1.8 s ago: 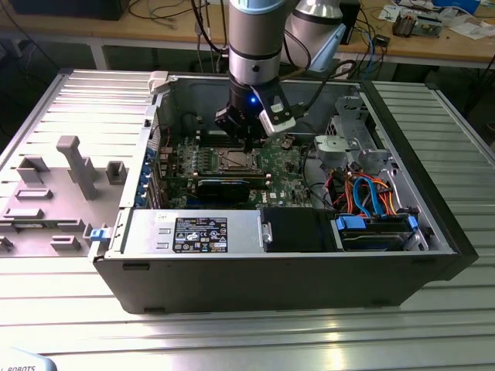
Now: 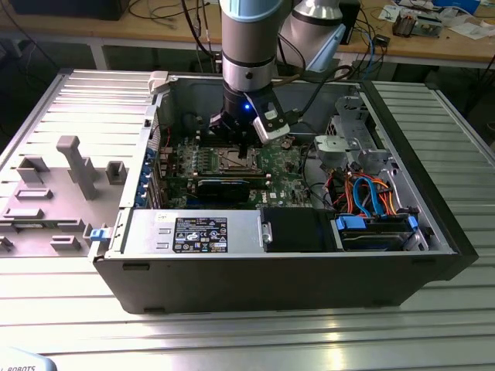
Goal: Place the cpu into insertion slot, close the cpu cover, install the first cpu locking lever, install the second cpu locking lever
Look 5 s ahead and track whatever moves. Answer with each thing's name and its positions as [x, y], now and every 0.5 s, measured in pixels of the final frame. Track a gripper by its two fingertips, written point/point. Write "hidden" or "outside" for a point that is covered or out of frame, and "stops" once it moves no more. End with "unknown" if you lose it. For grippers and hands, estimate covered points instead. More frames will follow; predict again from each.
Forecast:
gripper: [243, 155]/[243, 155] [243, 155]/[243, 155] [243, 155]/[243, 155] [243, 159]/[243, 159] [240, 162]/[240, 162] [236, 163]/[236, 163] [234, 165]/[233, 165] [229, 166]/[229, 166] [227, 168]/[227, 168] stops

